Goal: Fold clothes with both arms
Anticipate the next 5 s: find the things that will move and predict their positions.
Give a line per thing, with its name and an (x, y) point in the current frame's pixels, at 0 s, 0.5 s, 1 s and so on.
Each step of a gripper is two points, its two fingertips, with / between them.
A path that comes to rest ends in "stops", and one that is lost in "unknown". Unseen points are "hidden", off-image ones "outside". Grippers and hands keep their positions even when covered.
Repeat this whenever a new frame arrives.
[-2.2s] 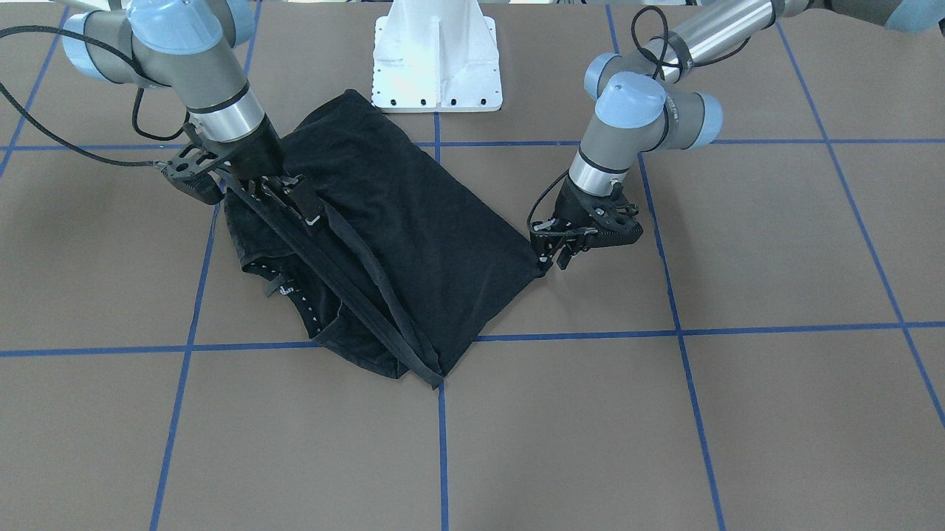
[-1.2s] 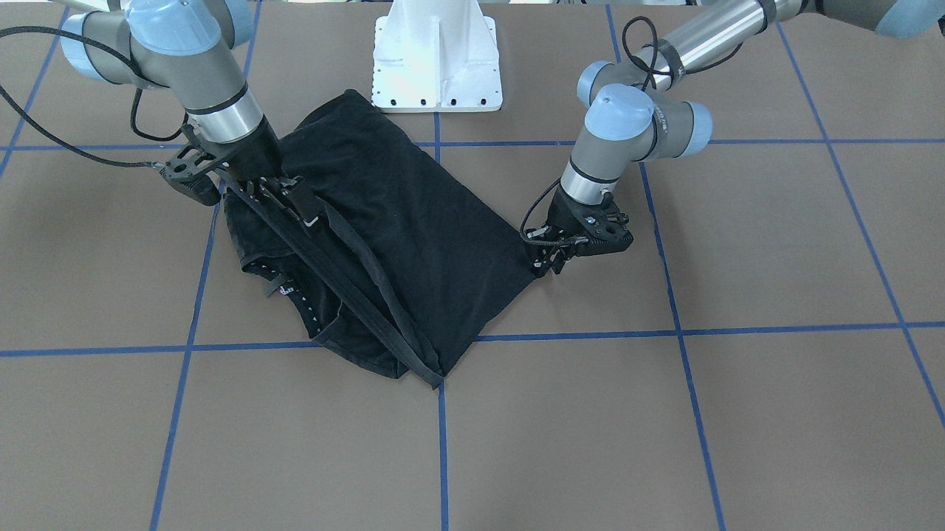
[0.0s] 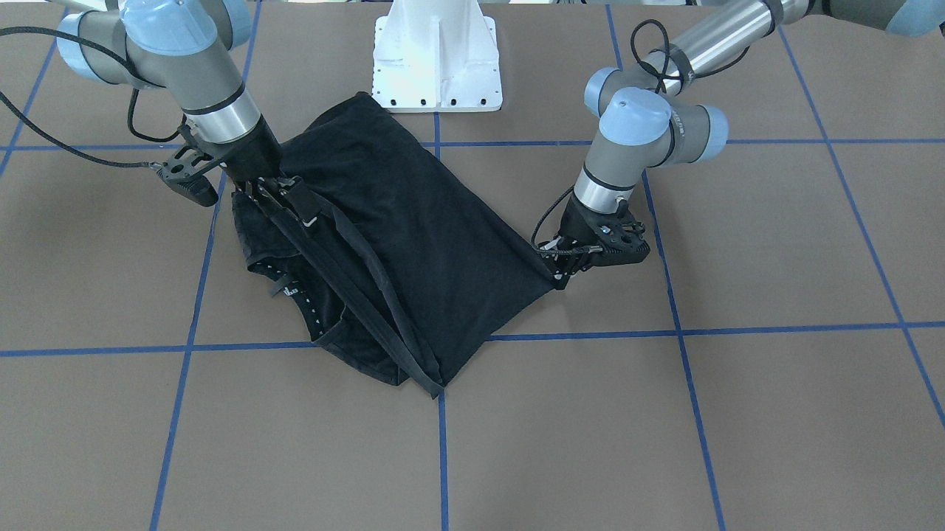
black T-shirt: (387, 246) (398, 272) (409, 297) (420, 322) (421, 323) (421, 323) (421, 323) (421, 323) (421, 323) (419, 321) (415, 316)
robot's left gripper: (556, 288)/(555, 288) (554, 361)/(553, 361) (545, 450)/(544, 450) (533, 479)/(530, 479) (542, 472)/(494, 474) (560, 401)/(501, 401) (560, 392)/(501, 393) (558, 390)/(499, 392) (557, 389)/(499, 391) (559, 389)/(501, 391) (544, 335)/(493, 338)
robot's right gripper: (313, 232)/(275, 214) (312, 231)/(274, 213) (311, 231)/(273, 213) (309, 233)/(271, 215) (320, 234)/(281, 218) (350, 215)/(318, 197) (365, 191)/(339, 173) (359, 199)/(335, 179) (354, 204)/(332, 186) (347, 203)/(341, 197) (337, 189)/(336, 188)

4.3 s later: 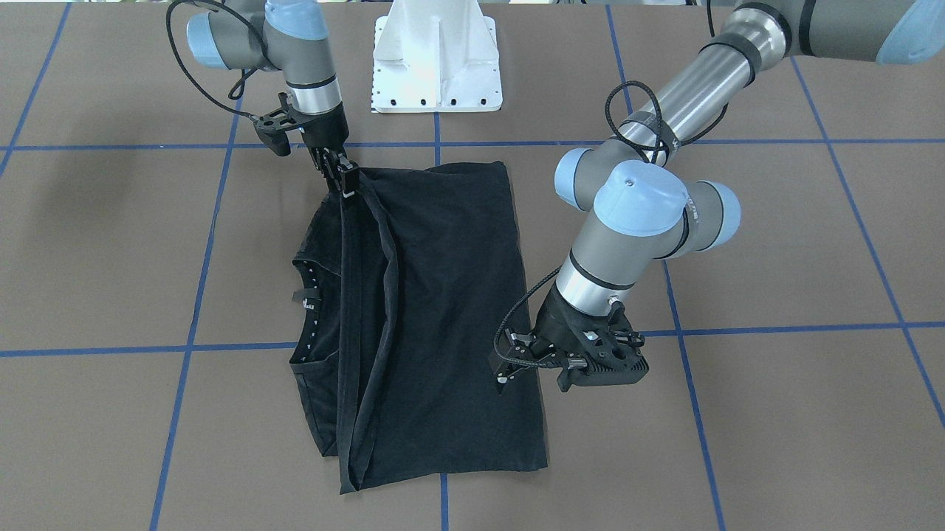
black T-shirt: (421, 323) (417, 318) (413, 313) (409, 309) (409, 308) (409, 308) (408, 304) (400, 282) (395, 273) (399, 305) (402, 330)
robot's left gripper: (558, 389)/(500, 391) (558, 379)/(502, 382) (530, 243)/(490, 243) (510, 165)/(482, 168) (497, 155)/(472, 159) (491, 160)/(473, 163) (479, 157)/(478, 157) (469, 109)/(468, 109) (472, 161)/(471, 161) (491, 250)/(490, 251) (507, 366)/(505, 367)
robot's right gripper: (351, 205)/(337, 193) (343, 195)/(342, 194) (330, 179)/(329, 179) (330, 175)/(328, 175) (330, 175)/(329, 175) (330, 175)/(329, 174) (330, 173)/(329, 172) (310, 133)/(309, 132) (305, 181)/(304, 180) (308, 263)/(307, 262) (314, 342)/(312, 339)

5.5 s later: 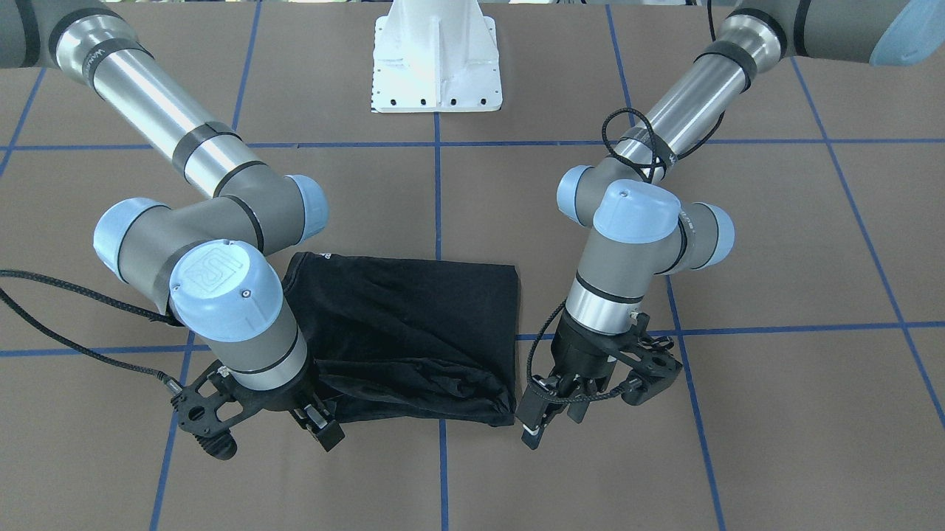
robot's left gripper: (568, 424)/(529, 444) (568, 394)/(521, 410) (665, 318)/(606, 309) (839, 294)/(769, 273) outside outside outside outside outside outside outside
robot's right gripper: (326, 435)/(293, 398) (318, 410)/(277, 371) (198, 368)/(149, 345) (32, 321)/outside outside outside outside outside outside outside outside

